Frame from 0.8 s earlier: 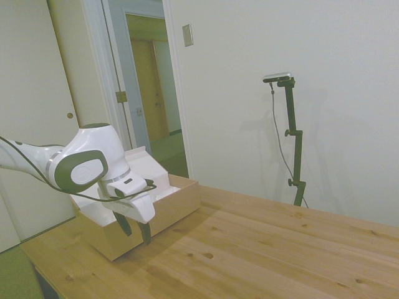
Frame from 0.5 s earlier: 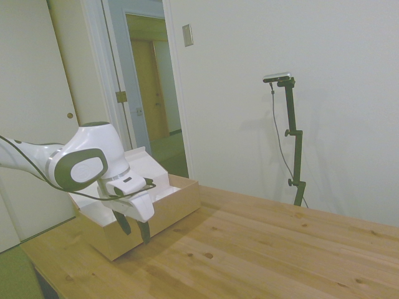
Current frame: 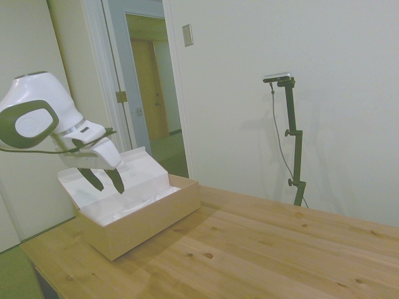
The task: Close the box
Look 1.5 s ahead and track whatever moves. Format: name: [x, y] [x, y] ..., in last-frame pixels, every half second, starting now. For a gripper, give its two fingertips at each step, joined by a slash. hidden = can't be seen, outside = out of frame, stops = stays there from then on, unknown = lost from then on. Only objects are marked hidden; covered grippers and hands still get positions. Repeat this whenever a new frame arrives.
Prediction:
gripper: [121, 189]/[102, 187] [98, 151]/[77, 155] [97, 150]/[78, 157] [99, 166]/[82, 174]

